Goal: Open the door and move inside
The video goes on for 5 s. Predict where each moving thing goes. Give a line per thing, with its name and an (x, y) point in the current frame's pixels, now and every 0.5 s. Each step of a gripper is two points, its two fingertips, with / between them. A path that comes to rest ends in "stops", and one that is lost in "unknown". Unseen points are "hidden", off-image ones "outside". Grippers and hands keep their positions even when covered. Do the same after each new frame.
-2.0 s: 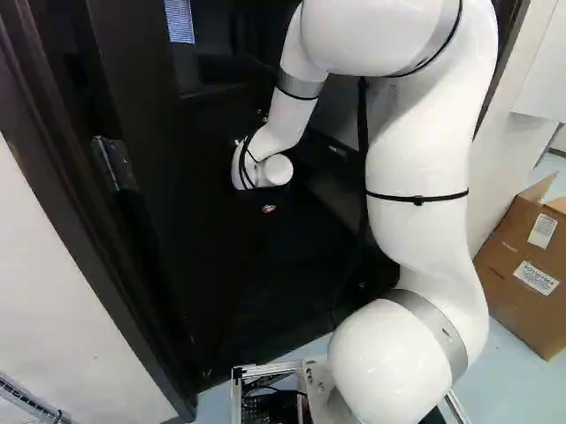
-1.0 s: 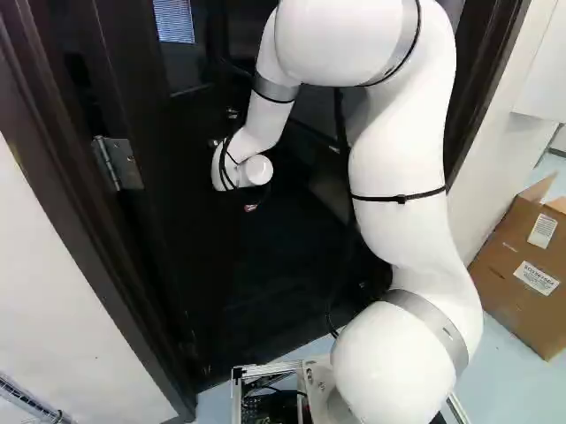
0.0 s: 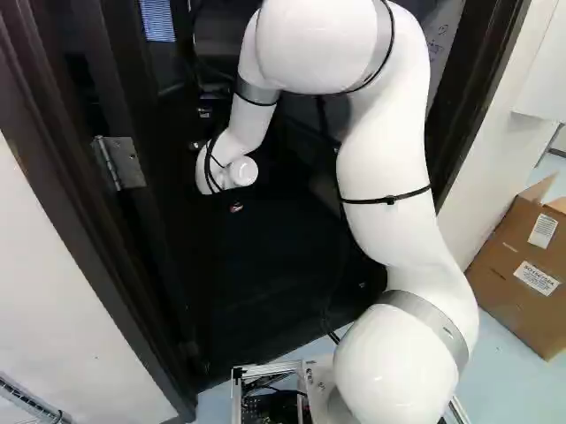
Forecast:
dark door with window: (160, 161) (155, 161) (148, 161) (142, 162) stops
robot's right gripper: (193, 185)/(225, 177) (186, 187)/(218, 177) (177, 190)/(210, 179) (173, 192)/(206, 180) (184, 191)/(216, 180) (198, 190)/(229, 180) (206, 190)/(238, 180) (214, 187)/(246, 178) (230, 184)/(263, 176) (255, 183)/(289, 177) (276, 186)/(312, 182)

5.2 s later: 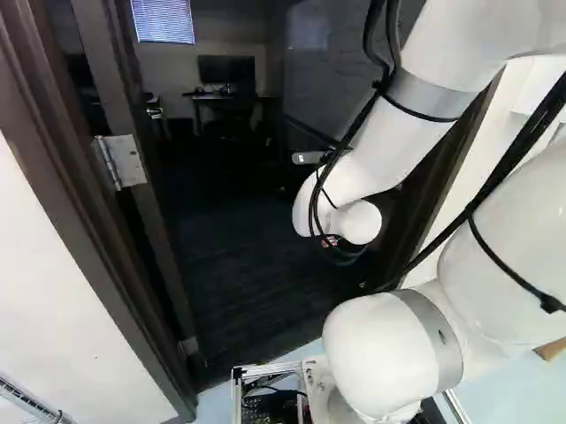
dark door with window: (140, 163) (141, 163) (141, 164) (135, 169) (126, 176) (115, 186) (117, 192) (119, 198) (113, 204) (103, 212) (90, 224)
robot's right gripper: (282, 188)/(318, 185) (291, 191)/(329, 189) stops

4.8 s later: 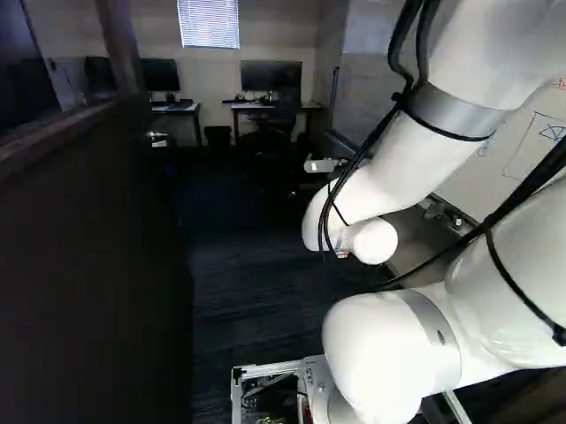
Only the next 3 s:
dark door with window: (92, 221) (86, 230) (80, 242) (74, 254) (68, 267) (62, 306) (55, 352)

